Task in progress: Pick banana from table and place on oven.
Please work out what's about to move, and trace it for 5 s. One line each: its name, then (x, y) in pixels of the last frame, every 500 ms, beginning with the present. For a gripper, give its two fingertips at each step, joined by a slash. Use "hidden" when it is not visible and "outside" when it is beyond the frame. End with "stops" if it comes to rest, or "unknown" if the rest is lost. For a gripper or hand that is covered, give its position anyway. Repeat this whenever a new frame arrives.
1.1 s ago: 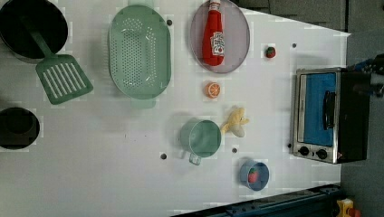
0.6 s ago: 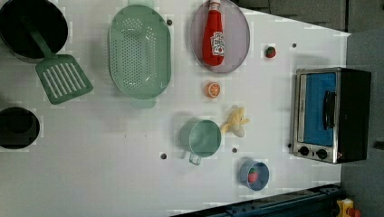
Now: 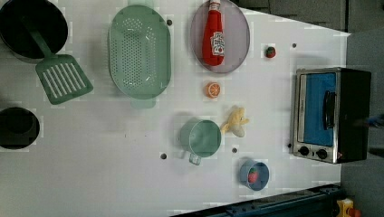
peeled toy banana: (236, 122) (236, 122) (236, 122) (236, 122) (238, 116) (247, 110) (289, 101) (366, 107) (382, 113) (376, 113) (366, 117)
black robot gripper: (354, 123)/(368, 151) (300, 110)/(315, 133) (257, 106)/(272, 126) (229, 118)/(244, 135) (228, 118)/(239, 129) (236, 115)/(243, 122) (276, 106)/(284, 116) (349, 110)/(358, 122) outside (365, 116)/(371, 125) (358, 120)/(365, 126)

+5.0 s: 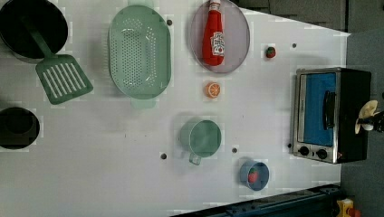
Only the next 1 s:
peeled toy banana: (367, 117) (359, 116) (359, 116)
black robot gripper: (358, 121)/(364, 126) (362, 113)/(374, 126) (376, 114)/(382, 128)

